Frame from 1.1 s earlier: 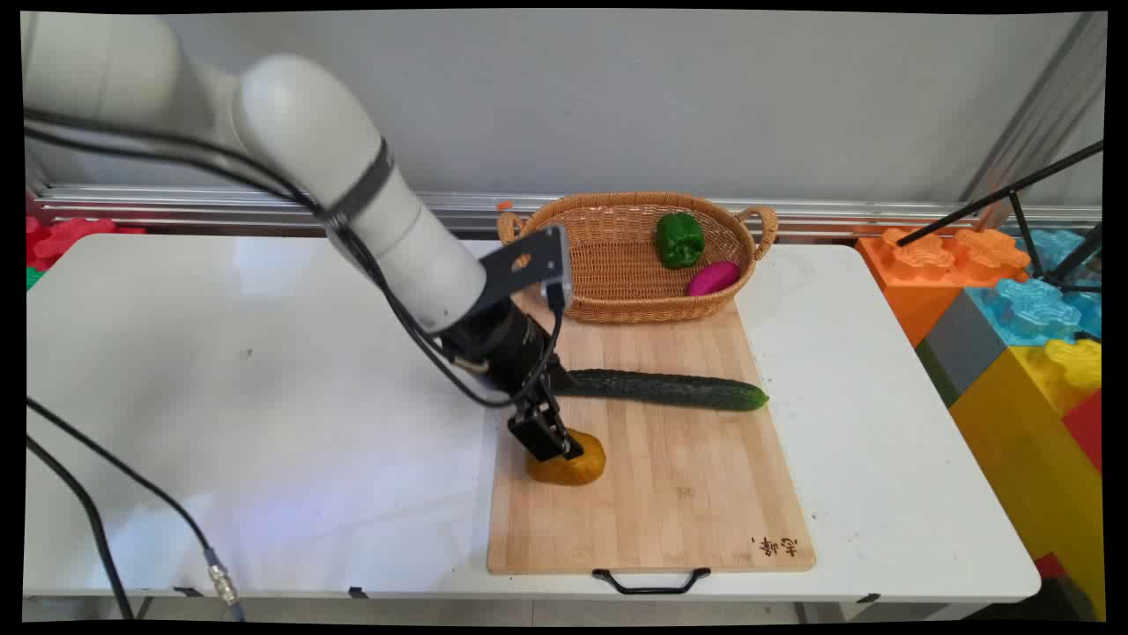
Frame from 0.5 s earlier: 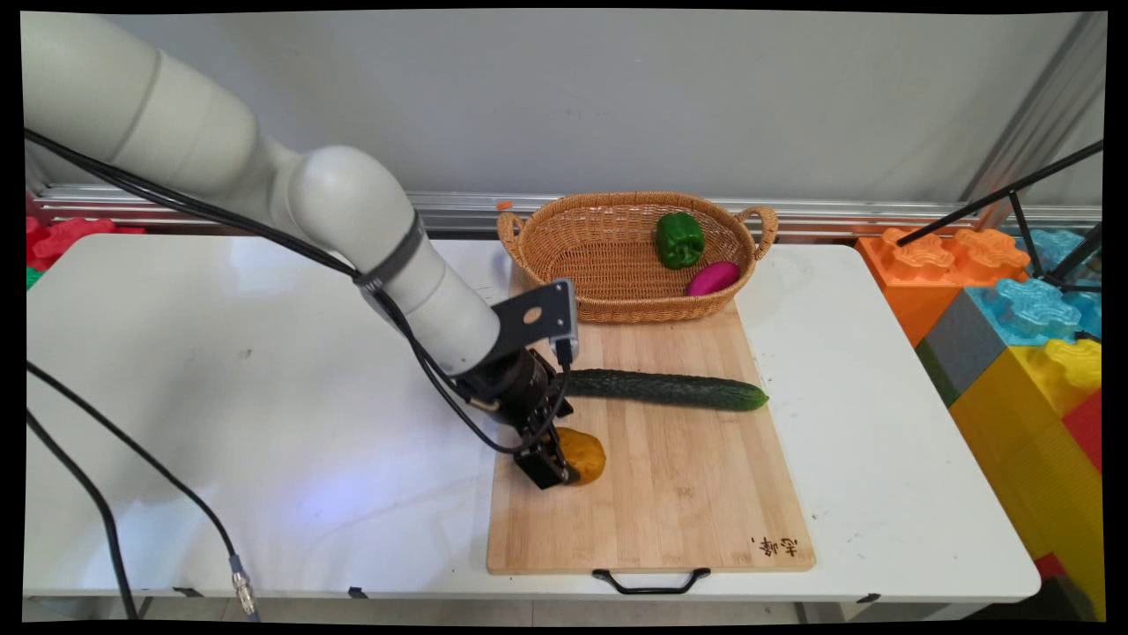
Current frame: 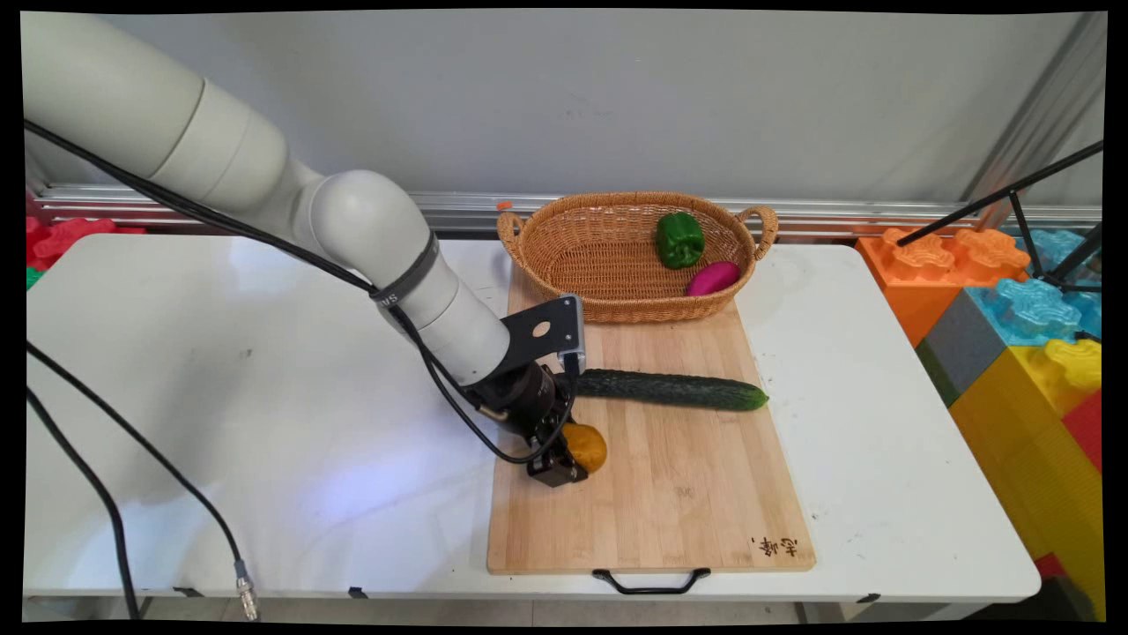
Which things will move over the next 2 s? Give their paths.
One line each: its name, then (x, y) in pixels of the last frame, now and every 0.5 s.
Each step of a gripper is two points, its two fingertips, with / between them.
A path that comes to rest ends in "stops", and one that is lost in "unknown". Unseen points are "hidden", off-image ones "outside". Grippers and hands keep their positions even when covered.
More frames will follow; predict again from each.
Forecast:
yellow-brown potato: (569, 452) (601, 428) (629, 323) (614, 235) (593, 233)
black robot gripper: (578, 476)/(575, 434) (613, 455)/(606, 411) (645, 340)/(634, 305) (630, 249)/(620, 221) (607, 246)/(598, 219)

